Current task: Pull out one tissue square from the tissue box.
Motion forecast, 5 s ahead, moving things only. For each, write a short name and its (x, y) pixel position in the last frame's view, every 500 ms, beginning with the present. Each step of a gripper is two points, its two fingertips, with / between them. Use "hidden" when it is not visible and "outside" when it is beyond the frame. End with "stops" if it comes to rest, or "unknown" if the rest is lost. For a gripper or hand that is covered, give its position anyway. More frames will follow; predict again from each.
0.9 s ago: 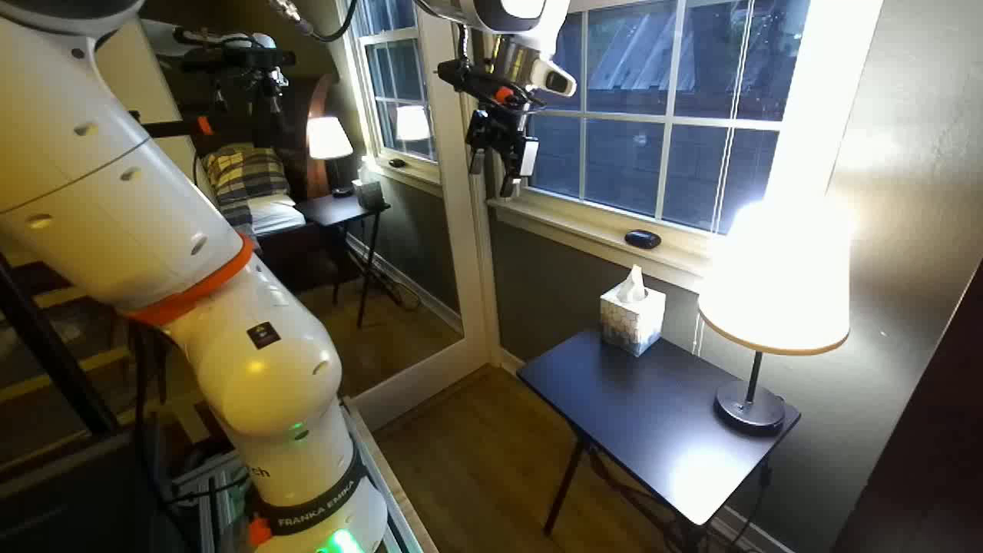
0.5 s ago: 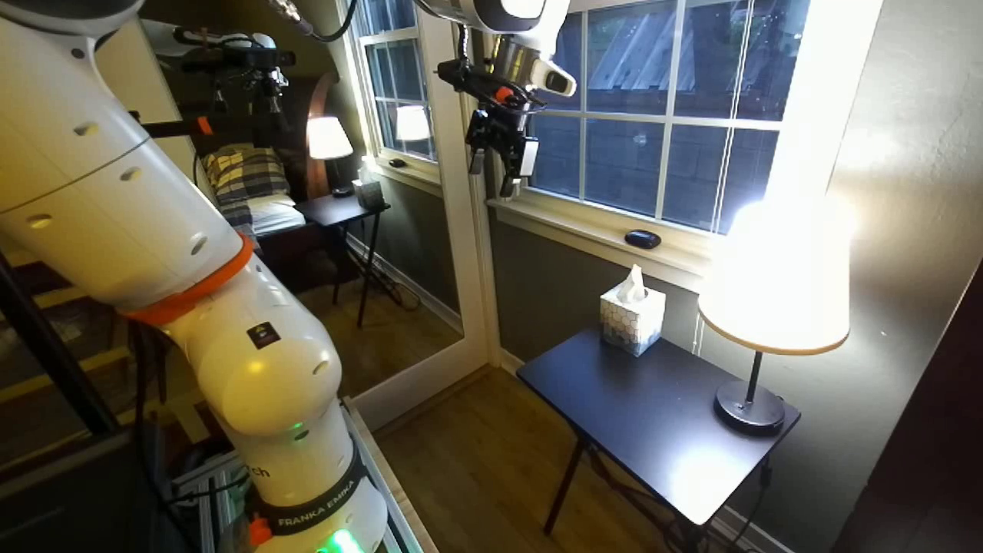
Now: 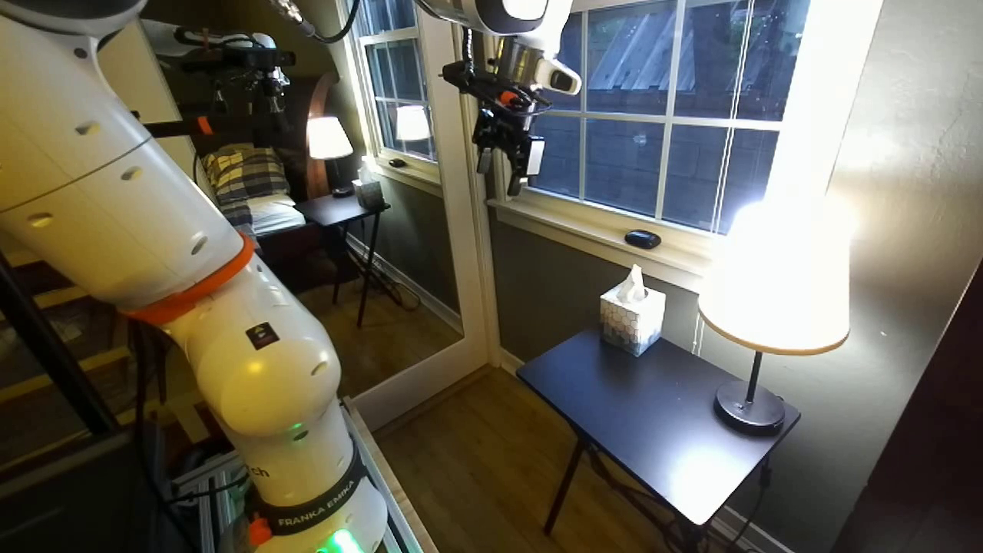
gripper: (513, 196)/(484, 176) (567, 218)/(535, 200) (607, 244)/(572, 234) (621, 253)/(585, 246) (621, 252)/(585, 245) (629, 258)/(593, 251) (639, 269)/(603, 262) (645, 272)/(610, 265) (642, 275)/(621, 270) (643, 275)/(634, 274) (639, 272)/(639, 272)

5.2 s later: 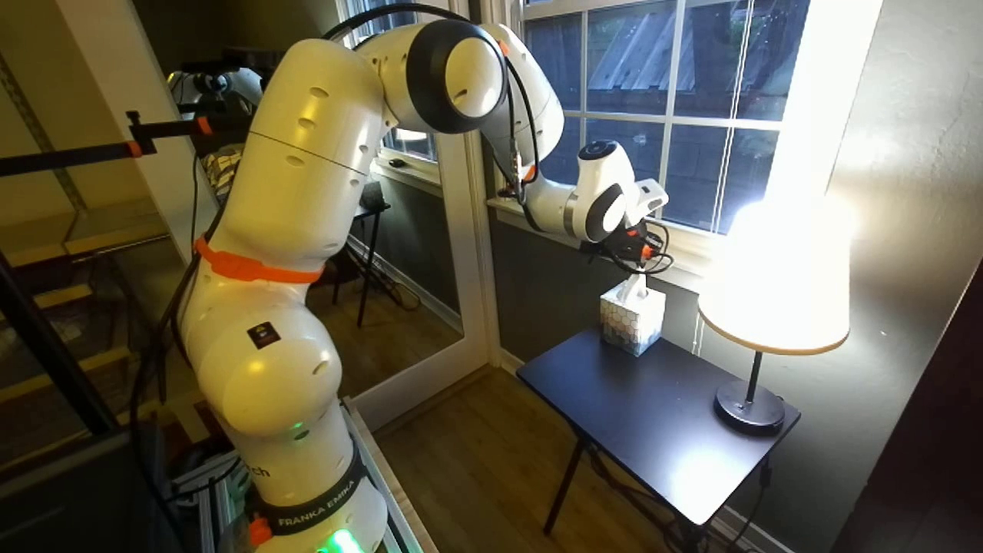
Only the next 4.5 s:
white tissue: (634, 286) (636, 270) (636, 258) (613, 259) (581, 270) (591, 320) (633, 353) (636, 367) (640, 380) (645, 392)
gripper: (643, 265)/(643, 265) (644, 234)/(643, 234) (641, 214)/(641, 214) (616, 209)/(616, 209) (594, 225)/(594, 225) (609, 278)/(609, 278) (642, 317)/(642, 317) (661, 339)/(661, 339) (670, 344)/(652, 339) (644, 310)/(616, 300)

